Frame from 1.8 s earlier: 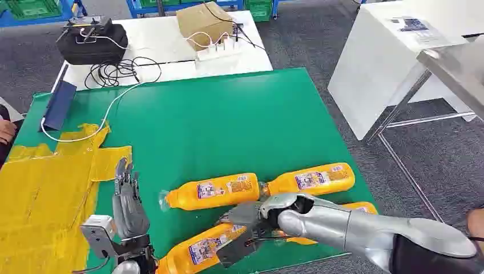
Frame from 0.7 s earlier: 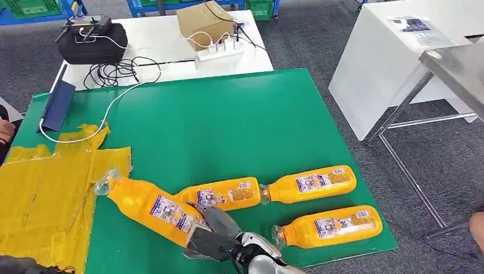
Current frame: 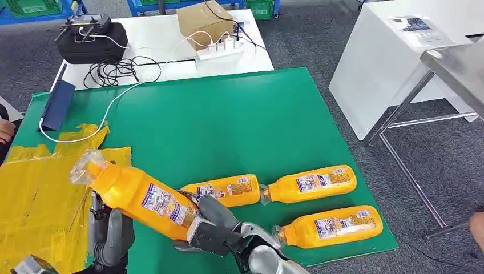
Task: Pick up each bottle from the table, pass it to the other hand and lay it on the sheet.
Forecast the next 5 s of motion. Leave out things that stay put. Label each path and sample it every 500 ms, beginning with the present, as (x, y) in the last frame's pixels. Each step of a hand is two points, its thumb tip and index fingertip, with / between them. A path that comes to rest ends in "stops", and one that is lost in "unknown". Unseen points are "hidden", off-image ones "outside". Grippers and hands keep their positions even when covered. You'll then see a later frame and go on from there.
orange detergent bottle: (144, 199) (144, 196) (175, 186) (241, 167) (278, 156) (270, 157) (255, 158) (206, 160) (154, 166) (117, 188) (95, 211)
left robot hand: (116, 207)/(97, 189) (112, 203)/(94, 186) (89, 211)/(77, 194) (44, 233)/(43, 217) (14, 249)/(24, 224) (6, 258)/(26, 210) (13, 261)/(35, 196) (74, 243)/(65, 181) (112, 235)/(82, 175) (125, 232)/(92, 175) (130, 228)/(99, 176)
right robot hand: (174, 244)/(178, 191) (172, 241)/(178, 186) (191, 233)/(208, 180) (233, 220)/(273, 173) (258, 213)/(309, 169) (255, 214)/(303, 166) (249, 215)/(289, 162) (221, 208)/(238, 155) (185, 205)/(186, 157) (159, 220)/(152, 173) (144, 239)/(133, 192)

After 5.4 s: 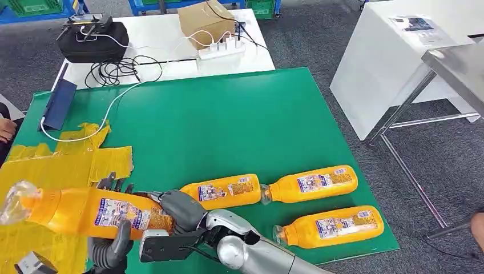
orange detergent bottle: (95, 212) (98, 211) (104, 205) (113, 193) (120, 183) (114, 184) (89, 186) (88, 179) (90, 174) (88, 180) (37, 198)
orange detergent bottle: (213, 193) (213, 193) (213, 193) (213, 193) (213, 193) (213, 193) (213, 193) (214, 193) (216, 194) (216, 204) (204, 187)
left robot hand: (126, 221)/(103, 179) (132, 219)/(109, 178) (134, 214)/(112, 173) (132, 206)/(111, 164) (130, 200)/(111, 157) (125, 200)/(110, 158) (101, 200)/(101, 161) (100, 193)/(101, 157) (108, 184)/(109, 147) (119, 171)/(130, 143) (87, 166)/(110, 140)
right robot hand: (144, 239)/(135, 194) (149, 237)/(128, 189) (164, 218)/(145, 170) (189, 185)/(183, 139) (208, 158)/(213, 114) (207, 159)/(209, 119) (195, 168)/(191, 143) (204, 182)/(201, 155) (225, 208)/(205, 169) (223, 221)/(204, 184) (208, 207)/(199, 170)
human hand on the right: (11, 122)/(17, 128) (11, 122)/(17, 128) (11, 122)/(17, 128) (12, 121)/(18, 127) (13, 121)/(18, 127) (15, 124)/(22, 130) (20, 135)/(33, 137) (13, 136)/(22, 140) (9, 147)/(16, 154) (44, 169)/(46, 185) (26, 175)/(23, 192)

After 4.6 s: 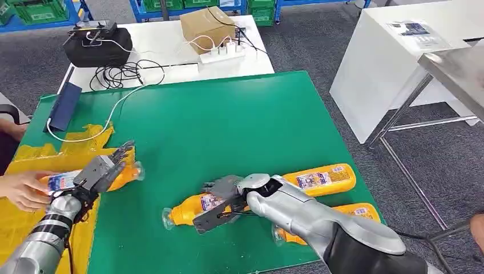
orange detergent bottle: (87, 182) (24, 202) hidden (79, 115) (102, 81) (108, 69) stops
orange detergent bottle: (216, 206) (201, 182) (197, 173) (172, 160) (147, 160) (135, 167) (130, 172) (129, 175) (129, 177) (128, 178) (127, 183)
left robot hand: (121, 168)/(134, 142) (78, 165)/(104, 139) (65, 165)/(96, 138) (110, 180)/(122, 138) (145, 193)/(130, 149) (151, 199)/(131, 145) (149, 203)/(130, 142) (147, 205)/(129, 144) (146, 206)/(129, 145) (144, 206)/(130, 145) (139, 205)/(131, 145)
right robot hand: (223, 223)/(203, 187) (205, 203)/(198, 166) (199, 195)/(199, 157) (174, 187)/(180, 142) (149, 192)/(158, 143) (139, 197)/(146, 150) (134, 200)/(139, 155) (131, 201)/(136, 156) (131, 203)/(135, 157) (132, 205)/(136, 158) (131, 208)/(137, 164)
human hand on the right: (51, 173)/(51, 191) (20, 175)/(16, 192) outside (64, 102)/(80, 113) (96, 65)/(109, 76) (65, 93)/(76, 99) (47, 118)/(57, 123) (45, 120)/(55, 126) (40, 117)/(50, 123) (37, 107)/(46, 112) (38, 59)/(46, 61)

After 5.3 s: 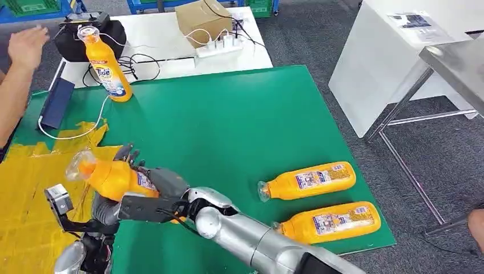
orange detergent bottle: (126, 185) (124, 186) (123, 187) (121, 186) (114, 183) (93, 184) (80, 194) (79, 204) (71, 196) (64, 197) (18, 208)
left robot hand: (136, 204)/(131, 145) (134, 204)/(132, 145) (133, 203)/(136, 152) (133, 201)/(135, 153) (133, 195)/(131, 152) (118, 196)/(107, 156) (108, 205)/(98, 169) (101, 213)/(101, 176) (97, 208)/(92, 167) (104, 218)/(90, 173) (89, 217)/(98, 169)
right robot hand: (130, 210)/(138, 168) (129, 211)/(133, 169) (129, 212)/(131, 169) (129, 213)/(130, 168) (138, 210)/(141, 162) (183, 200)/(188, 145) (221, 198)/(224, 135) (270, 212)/(260, 147) (332, 225)/(304, 166) (367, 227)/(327, 176) (353, 234)/(325, 182)
human hand on the right: (39, 30)/(47, 31) (84, 19)/(93, 11) (83, 17)/(91, 8) (68, 17)/(73, 8) (21, 32)/(24, 24) outside outside outside (14, 139)/(15, 150) (26, 185)/(23, 201) (13, 190)/(16, 204)

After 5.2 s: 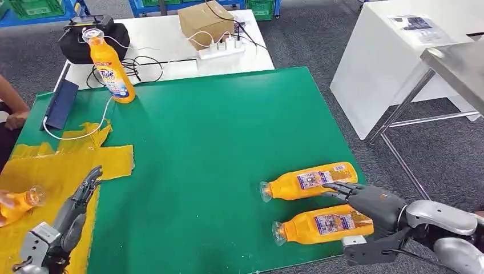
orange detergent bottle: (0, 212) hidden (65, 97) (112, 85) stops
orange detergent bottle: (330, 224) (330, 224) (330, 226) (316, 215) (280, 179) (244, 144) (200, 133) (167, 146) (154, 159) (148, 164) (147, 166)
left robot hand: (83, 216)/(101, 167) (77, 212)/(101, 167) (78, 209)/(103, 164) (86, 202)/(109, 156) (105, 195)/(121, 148) (125, 188)/(133, 140) (160, 186)/(152, 135) (175, 182)/(155, 129) (170, 182)/(154, 124) (166, 186)/(156, 123) (163, 184)/(164, 139)
right robot hand: (348, 236)/(324, 185) (344, 246)/(327, 203) (335, 248)/(322, 208) (317, 237)/(310, 195) (277, 204)/(284, 165) (237, 171)/(258, 135) (198, 161)/(217, 124) (172, 178)/(183, 136) (161, 192)/(170, 148) (155, 198)/(166, 153) (154, 198)/(163, 154)
human hand on the right: (8, 192)/(14, 205) outside (51, 79)/(59, 87) (106, 64)/(115, 70) (96, 50)/(103, 52) (86, 37)/(91, 33) (79, 32)/(83, 26) (81, 34)/(87, 27) (85, 45)/(91, 37) (64, 42)/(66, 34) (82, 43)/(85, 34)

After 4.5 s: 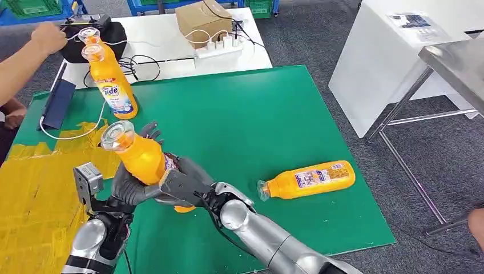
orange detergent bottle: (148, 164) (147, 166) (145, 163) (144, 161) (110, 182) (92, 189) (92, 176) (100, 175) (95, 181) (38, 201) hidden
orange detergent bottle: (311, 181) (311, 181) (311, 181) (311, 181) (311, 181) (311, 181) (313, 180) (307, 176) (290, 173) (280, 168) (256, 154)
left robot hand: (166, 186)/(156, 123) (163, 184)/(164, 139) (165, 179)/(154, 138) (166, 174)/(143, 137) (133, 194)/(127, 158) (113, 202)/(116, 166) (104, 191)/(104, 155) (117, 189)/(119, 151) (128, 188)/(131, 152) (129, 177)/(137, 145) (129, 171)/(144, 137)
right robot hand: (155, 198)/(166, 153) (154, 198)/(163, 154) (169, 198)/(175, 151) (184, 198)/(187, 148) (237, 198)/(239, 141) (301, 185)/(290, 141) (348, 183)/(333, 137) (340, 187)/(329, 150) (309, 186)/(308, 153) (297, 182)/(302, 152) (268, 180)/(282, 153)
human hand on the right: (64, 42)/(66, 34) (82, 43)/(85, 34) (53, 72)/(58, 70) (24, 102)/(31, 106) (10, 111)/(25, 107) (10, 111)/(28, 105) (14, 110)/(25, 107) (46, 143)/(45, 154) (58, 168)/(55, 186) outside outside

